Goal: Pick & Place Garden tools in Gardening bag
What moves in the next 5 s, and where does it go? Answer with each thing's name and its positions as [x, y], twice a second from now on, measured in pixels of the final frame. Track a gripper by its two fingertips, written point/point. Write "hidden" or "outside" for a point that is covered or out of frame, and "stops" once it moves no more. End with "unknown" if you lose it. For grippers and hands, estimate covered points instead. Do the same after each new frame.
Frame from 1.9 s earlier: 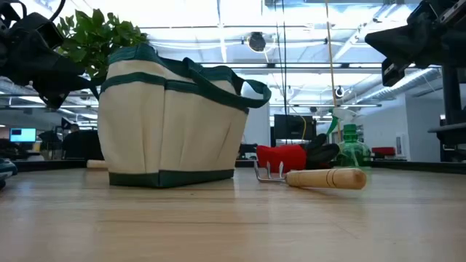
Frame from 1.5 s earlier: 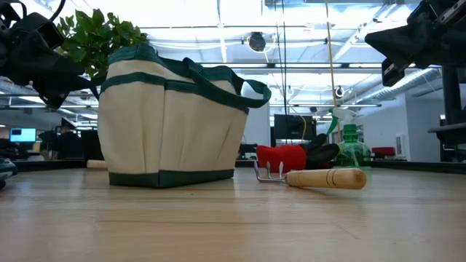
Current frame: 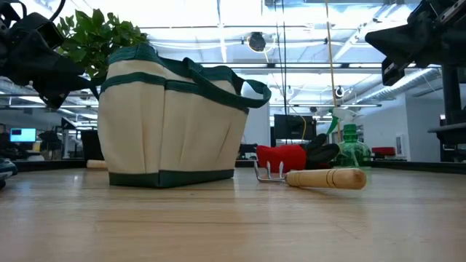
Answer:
robot's right gripper: [363, 46]/[363, 46] [362, 47]/[362, 47] [363, 42]/[363, 42] [360, 44]/[360, 44] [340, 56]/[340, 56] [298, 62]/[297, 62] [284, 90]/[285, 91] [288, 99]/[289, 97] [271, 71]/[273, 75] [289, 125]/[286, 123] [297, 152]/[292, 146]

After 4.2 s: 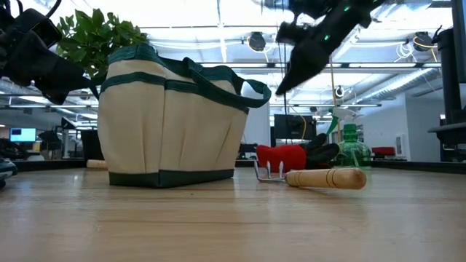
red and black gardening gloves: [298, 155] [298, 156] [298, 158] [294, 106] [289, 41] [285, 1] hidden hidden hidden [234, 0] [210, 1]
robot's right gripper: [277, 94]/[276, 95] [294, 138]/[289, 134] [299, 161]/[294, 155] [292, 146]/[291, 145] [267, 51]/[268, 52] outside outside outside outside outside outside

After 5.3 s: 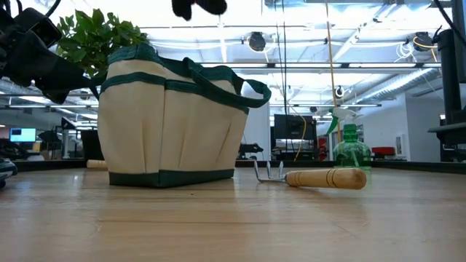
red and black gardening gloves: [195, 1] [172, 22] [169, 54] [180, 71] [180, 73] [180, 76] hidden hidden hidden hidden hidden
robot's right gripper: outside [169, 12]/[167, 13] [183, 68]/[181, 68] [191, 77]/[189, 77] [193, 78]/[189, 78] [195, 79]/[189, 79] [196, 78]/[186, 78] [190, 77]/[181, 75] [184, 61]/[180, 58] [197, 47]/[197, 47] [242, 37]/[242, 37]

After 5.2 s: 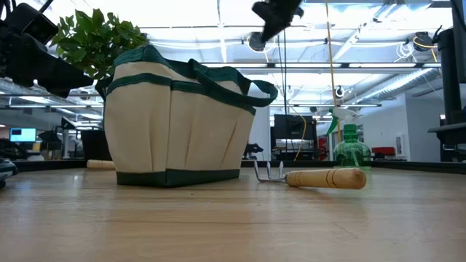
green spray bottle: [351, 145] [351, 145] [351, 145] [351, 145] [351, 145] [351, 145] [346, 141] [323, 120] [278, 76] [244, 43] [225, 25]
robot's right gripper: [266, 42]/[266, 42] [304, 62]/[308, 60] [328, 81]/[336, 77] [343, 104]/[353, 100] [337, 112]/[347, 109] [341, 120]/[349, 117] [343, 119]/[348, 118] [327, 100]/[329, 100] [279, 53]/[281, 55] outside outside

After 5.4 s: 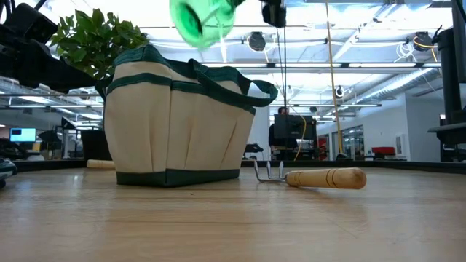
green spray bottle: [210, 11] [208, 28] [206, 45] [210, 65] [209, 83] [204, 92] stops
robot's right gripper: outside [231, 5]/[233, 11] [220, 25]/[222, 30] [229, 39]/[231, 44] [226, 56]/[227, 60] [223, 64]/[225, 68] [220, 60]/[223, 68] [222, 58]/[226, 70] [227, 32]/[231, 45] [244, 29]/[245, 32] [260, 22]/[260, 22]

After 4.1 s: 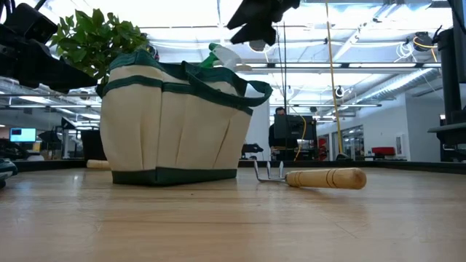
robot's left gripper: [98, 83]/[89, 79] [98, 83]/[89, 79] [98, 83]/[89, 79] [105, 73]/[104, 69] [107, 61]/[108, 57] [113, 80]/[114, 77] [120, 100]/[124, 99] [114, 128]/[123, 126] [115, 128]/[126, 125] [115, 127]/[126, 125] [111, 137]/[121, 136]
robot's right gripper: [229, 27]/[233, 39] [250, 30]/[250, 31] [260, 21]/[260, 21] [275, 23]/[275, 23] [298, 13]/[298, 13] [316, 9]/[316, 9] [323, 10]/[323, 10] stops

